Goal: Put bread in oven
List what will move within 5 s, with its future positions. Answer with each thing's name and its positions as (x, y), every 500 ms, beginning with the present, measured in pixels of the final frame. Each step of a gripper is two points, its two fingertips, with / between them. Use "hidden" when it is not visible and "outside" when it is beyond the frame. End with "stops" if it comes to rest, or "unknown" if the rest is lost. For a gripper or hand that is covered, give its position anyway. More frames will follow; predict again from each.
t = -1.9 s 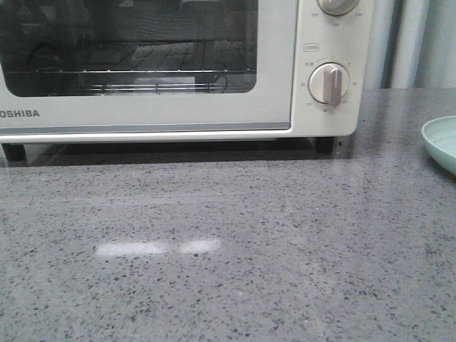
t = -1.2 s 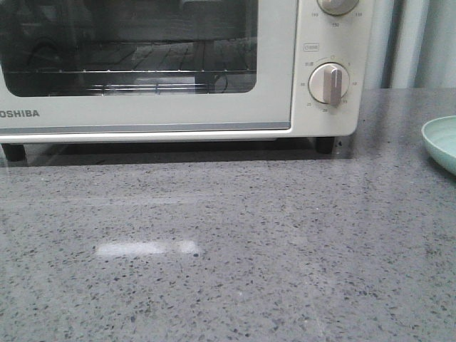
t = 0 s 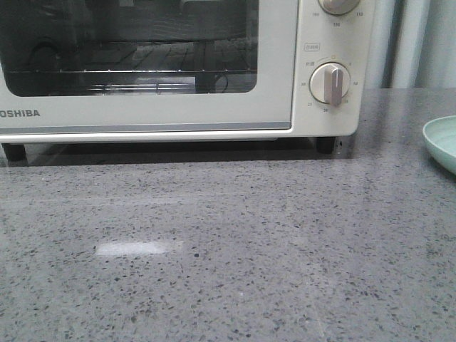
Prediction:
oven door with glass window: (145, 63) (145, 63) (145, 63) (145, 63) (145, 63) (145, 63) (145, 63) (151, 64) (154, 139) (154, 188) (154, 188)

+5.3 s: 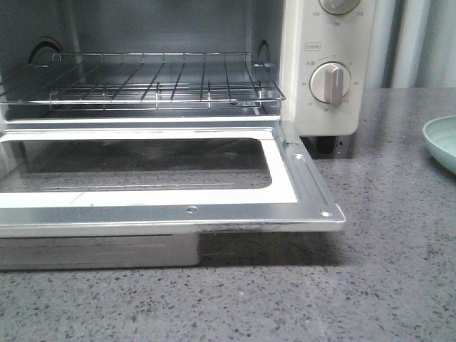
golden croissant: hidden hidden hidden hidden hidden hidden (410, 13) (301, 30) (178, 37) (166, 14) (182, 35)
black robot gripper: outside outside outside outside outside outside outside outside (204, 25)/(199, 20) outside (166, 12)/(185, 14)

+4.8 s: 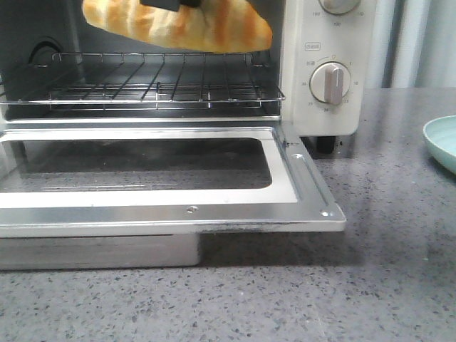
golden croissant: (180, 21) (187, 56) stops
black robot gripper: (164, 8)/(188, 7) (168, 19)/(181, 24) outside outside outside outside outside outside outside outside outside

